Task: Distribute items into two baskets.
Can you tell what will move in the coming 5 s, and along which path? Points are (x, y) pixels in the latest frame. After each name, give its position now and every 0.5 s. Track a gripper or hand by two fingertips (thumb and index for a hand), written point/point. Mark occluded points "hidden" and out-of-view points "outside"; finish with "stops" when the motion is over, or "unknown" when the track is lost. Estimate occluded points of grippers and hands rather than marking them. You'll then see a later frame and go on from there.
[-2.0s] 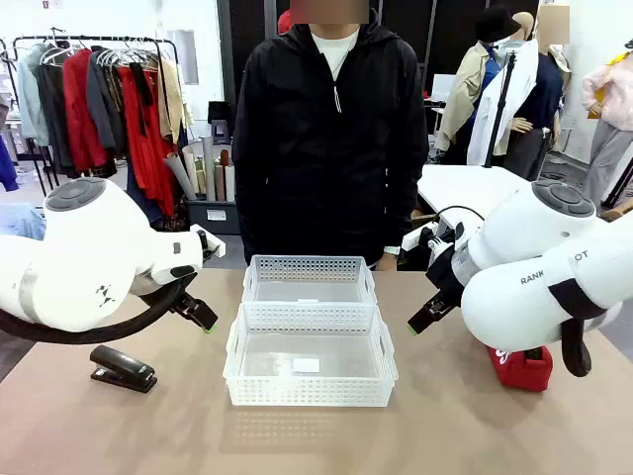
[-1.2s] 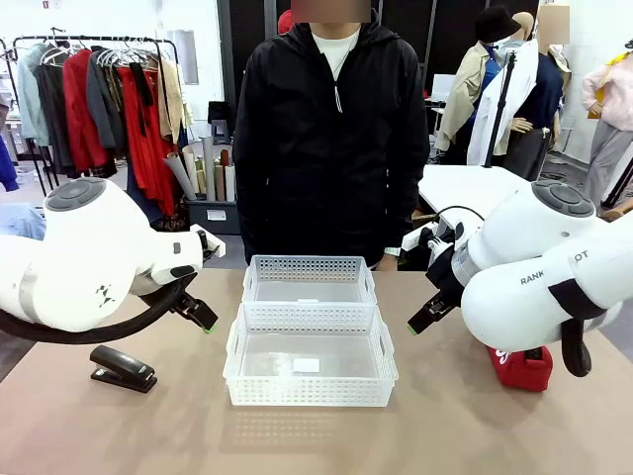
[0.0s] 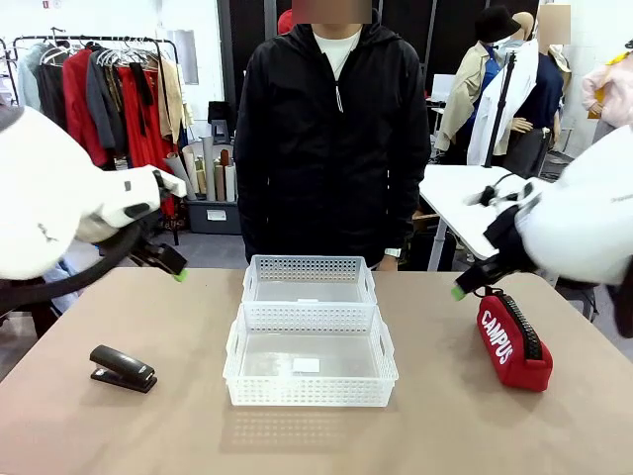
hand on the right: (376, 274)/(383, 284) (377, 274)/(384, 284) (379, 272)/(385, 282) (377, 253)/(379, 261) (395, 227)/(403, 233) (449, 227)/(488, 237) (443, 240)/(483, 253) (437, 248)/(478, 262) (439, 248)/(479, 262) (443, 248)/(483, 265) (443, 249)/(482, 268)
robot's left gripper: (182, 278)/(146, 262) (120, 267)/(90, 255) (76, 233)/(54, 227) (49, 216)/(26, 211) (38, 221)/(17, 215) stops
robot's right gripper: (488, 284)/(455, 296) (538, 254)/(509, 261) (573, 233)/(551, 230) (619, 229)/(596, 221) (615, 227)/(596, 217) (616, 231)/(597, 221) (616, 231)/(597, 221) (615, 232)/(596, 222) (575, 239)/(556, 227) (568, 261)/(537, 248) (566, 280)/(526, 270)

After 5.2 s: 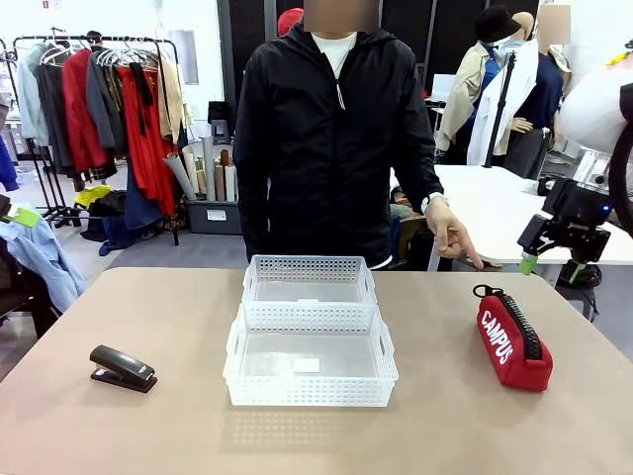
red CAMPUS pencil case: (514, 341) (514, 341) (514, 341) (514, 341) (515, 342) (516, 342) (517, 342) (517, 342) (544, 299) (533, 259) (522, 247)
hand on the right: (442, 249)/(482, 268) (441, 249)/(481, 267) (441, 250)/(480, 268) (442, 251)/(480, 268) (435, 250)/(468, 267) (415, 247)/(432, 263) (393, 264)/(403, 276) (378, 273)/(385, 283) stops
robot's right gripper: (565, 282)/(524, 274) (558, 296)/(517, 291) (546, 317)/(506, 312) (538, 327)/(497, 323) (534, 334)/(493, 330) (527, 337)/(502, 336) (517, 340)/(512, 340) (516, 340)/(513, 340) (540, 305)/(537, 305) (537, 254)/(534, 255) (519, 244)/(517, 245)

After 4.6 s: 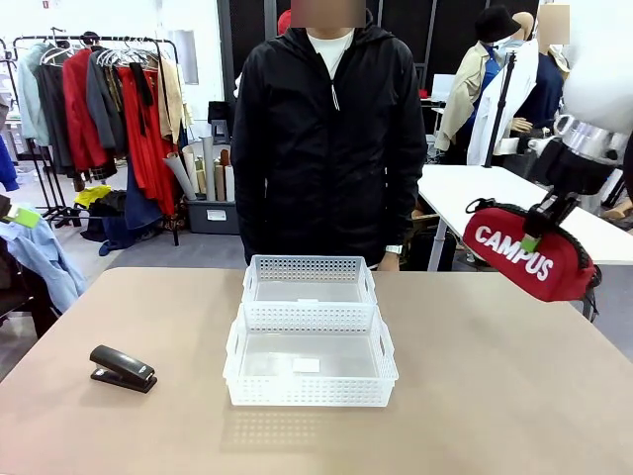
red CAMPUS pencil case: (529, 251) (520, 245) (522, 246) (522, 246) (522, 246) (522, 246) (522, 246) (518, 248) (498, 258) (478, 270) (450, 282)
hand on the left: outside outside outside (294, 250)/(286, 256) (320, 227)/(304, 237) (329, 223)/(312, 238) (325, 226)/(309, 242) (324, 228)/(309, 243) (324, 228)/(308, 243) (326, 229)/(310, 245) (326, 231)/(312, 247)
robot's right gripper: (528, 250)/(526, 251) (520, 243)/(519, 244) (521, 244)/(520, 245) (521, 244)/(520, 245) (521, 244)/(520, 245) (521, 244)/(520, 245) (521, 244)/(520, 245) (519, 245)/(517, 246) (500, 257)/(499, 259) (479, 266)/(480, 269) (451, 280)/(452, 282)

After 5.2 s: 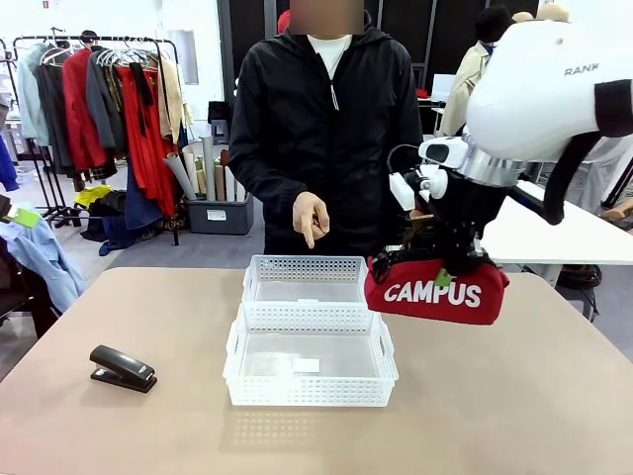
red CAMPUS pencil case: (436, 287) (421, 291) (447, 296) (501, 302) (501, 304) (501, 304) (501, 304) (501, 304) (501, 304) (474, 277) (440, 256)
hand on the left: (325, 232)/(312, 247) (339, 230)/(318, 221) (348, 228)/(323, 204) (347, 225)/(324, 203) (348, 226)/(325, 206) (347, 221)/(330, 202) (338, 213)/(324, 206) (324, 224)/(307, 245) (318, 224)/(302, 251) stops
robot's right gripper: (438, 284)/(440, 286) (405, 289)/(407, 292) (453, 291)/(455, 293) (502, 300)/(505, 302) (501, 301)/(504, 303) (501, 300)/(504, 303) (501, 300)/(504, 303) (501, 300)/(504, 303) (501, 300)/(504, 303) (481, 278)/(483, 280) (440, 252)/(442, 254)

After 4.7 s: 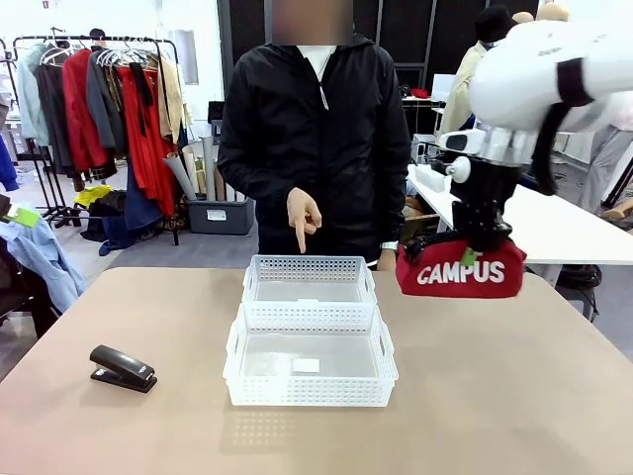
red CAMPUS pencil case: (460, 265) (427, 250) (392, 244) (359, 246) (337, 254) (330, 263) (323, 269) (316, 278) (315, 283) (313, 288) (314, 292)
hand on the left: (318, 227)/(303, 251) (319, 225)/(303, 251) (320, 223)/(304, 250) (321, 222)/(304, 248) (322, 222)/(303, 245) (322, 221)/(303, 241) (312, 229)/(297, 246) (298, 248)/(290, 256) outside outside outside
robot's right gripper: (463, 265)/(465, 267) (428, 246)/(430, 248) (393, 242)/(394, 244) (360, 246)/(361, 248) (340, 251)/(341, 252) (334, 262)/(334, 264) (327, 268)/(328, 270) (319, 276)/(320, 278) (318, 280)/(318, 281) (316, 287)/(317, 288) (316, 290)/(317, 293)

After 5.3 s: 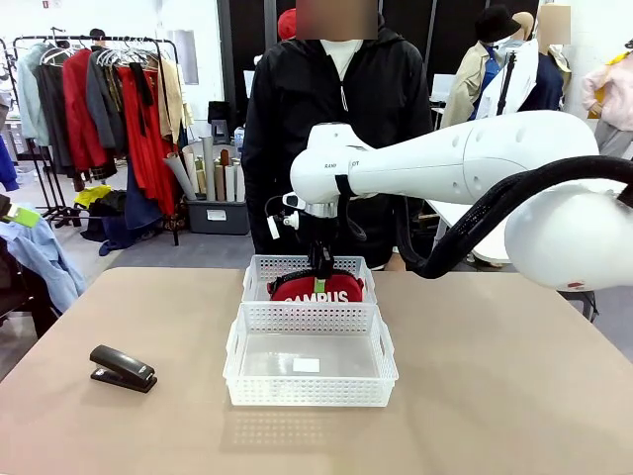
robot's right gripper: (314, 284)/(318, 292) (316, 265)/(323, 281) (316, 262)/(324, 279) (316, 262)/(324, 279) (316, 262)/(324, 279) (334, 241)/(337, 259) (417, 223)/(407, 233) (508, 237)/(493, 235) (577, 257)/(566, 249) (590, 243)/(584, 233) (592, 244)/(586, 234)

